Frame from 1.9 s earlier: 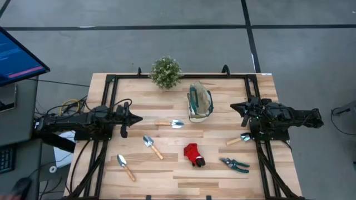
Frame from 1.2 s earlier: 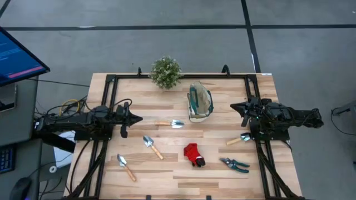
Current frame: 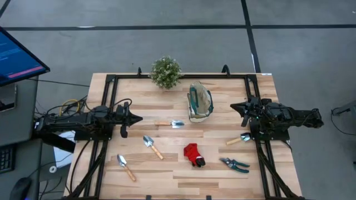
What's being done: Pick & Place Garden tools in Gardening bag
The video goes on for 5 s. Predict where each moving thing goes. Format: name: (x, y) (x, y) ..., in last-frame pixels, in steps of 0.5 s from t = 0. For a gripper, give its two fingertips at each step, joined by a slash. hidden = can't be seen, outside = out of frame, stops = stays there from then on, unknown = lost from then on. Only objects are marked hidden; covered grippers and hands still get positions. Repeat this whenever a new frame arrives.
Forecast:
robot's left gripper: (143, 119)/(143, 119) (143, 118)/(143, 118) (142, 113)/(142, 113) (142, 111)/(142, 111) (141, 108)/(141, 108) (141, 107)/(141, 108) (140, 107)/(140, 107) (140, 107)/(140, 107) (141, 108)/(141, 109) (145, 112)/(144, 113) (145, 112)/(144, 113)
robot's right gripper: (230, 105)/(230, 105) (231, 104)/(231, 104) (232, 100)/(232, 100) (230, 104)/(230, 104) (223, 105)/(223, 105) (219, 121)/(219, 121) (217, 131)/(218, 131) (206, 150)/(210, 145) (195, 156)/(202, 147) (191, 157)/(198, 148) (186, 149)/(193, 141)

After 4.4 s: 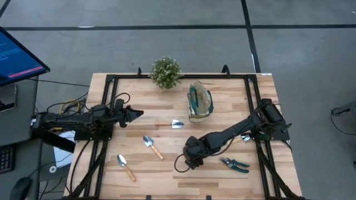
red and black glove: (194, 155) (192, 153) (194, 153) (196, 153) (201, 131) (206, 108) (205, 102) (202, 105) stops
robot's right gripper: (191, 160)/(199, 151) (187, 151)/(195, 143) (187, 150)/(195, 142) (192, 150)/(193, 149) (184, 105)/(186, 104) (205, 82)/(207, 81) (199, 93)/(201, 92) (197, 95)/(200, 94) (195, 96)/(203, 93) (195, 97)/(204, 93) (194, 95)/(205, 89)

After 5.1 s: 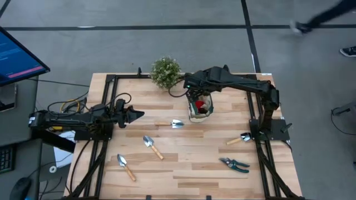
robot's right gripper: (197, 94)/(208, 87) (209, 117)/(221, 111) (236, 137)/(250, 140) (230, 141)/(243, 144) (222, 158)/(233, 153) (235, 172)/(243, 163) (234, 145)/(247, 148) (234, 135)/(246, 140) (230, 136)/(241, 142) (227, 136)/(238, 141) (214, 133)/(224, 135)

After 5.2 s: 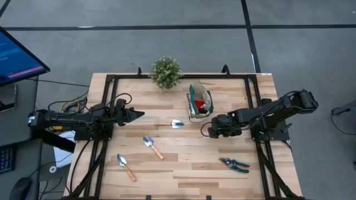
robot's left gripper: (146, 113)/(145, 114) (146, 113)/(145, 114) (146, 113)/(145, 114) (145, 113)/(145, 113) (145, 113)/(144, 113) (145, 112)/(144, 113) (146, 115)/(146, 115) (149, 117)/(148, 117) (149, 117)/(148, 117) (149, 116)/(148, 116) (156, 125)/(156, 125)
robot's right gripper: (213, 137)/(223, 136) (234, 128)/(246, 129) (232, 125)/(241, 130) (227, 126)/(236, 132) (225, 118)/(233, 125) (220, 115)/(229, 120) (219, 120)/(229, 121) (219, 124)/(227, 123) (222, 123)/(223, 123) (220, 123)/(220, 123) (217, 115)/(217, 115)

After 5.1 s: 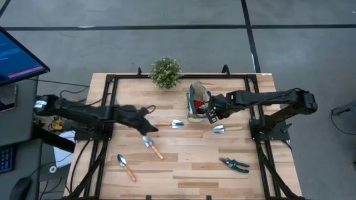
wooden-handled trowel: (170, 124) (170, 124) (170, 124) (170, 124) (170, 124) (170, 125) (170, 126) (172, 109) (177, 78) (174, 78) (182, 81)
robot's left gripper: (157, 129)/(157, 129) (168, 125)/(168, 128) (168, 115)/(169, 122) (172, 114)/(172, 121) (174, 115)/(173, 122) (174, 121)/(173, 127) (173, 126)/(173, 126) (172, 115)/(172, 115) (171, 68)/(171, 68) (171, 71)/(171, 71) (182, 75)/(182, 75)
robot's right gripper: (218, 115)/(218, 115) (217, 121)/(217, 121) (218, 127)/(218, 127) (217, 127)/(217, 127) (216, 127)/(216, 127) (215, 126)/(215, 126) (215, 125)/(215, 125) (212, 121)/(212, 121) (208, 119)/(208, 119) (206, 116)/(206, 116) (204, 115)/(204, 115)

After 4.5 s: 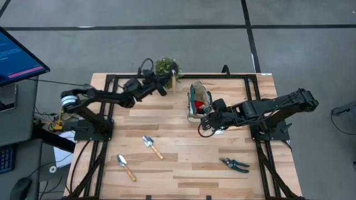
wooden-handled trowel: (174, 78) (182, 81) (182, 83) (175, 82) (175, 80) (175, 80) (174, 80) (185, 79) (201, 79) hidden (212, 86)
robot's left gripper: (171, 71)/(171, 71) (182, 75)/(182, 75) (181, 78)/(181, 78) (173, 77)/(173, 77) (172, 75)/(172, 75) (172, 75)/(172, 75) (172, 75)/(172, 75) (172, 75)/(174, 78) (172, 75)/(176, 81) (173, 79)/(175, 83) (174, 90)/(174, 90)
robot's right gripper: (206, 116)/(206, 116) (204, 115)/(204, 115) (196, 94)/(198, 92) (185, 74)/(191, 63) (175, 75)/(176, 64) (172, 74)/(172, 67) (174, 70)/(174, 69) (179, 64)/(179, 64) (223, 63)/(223, 63) (225, 82)/(225, 82) (218, 79)/(218, 79)

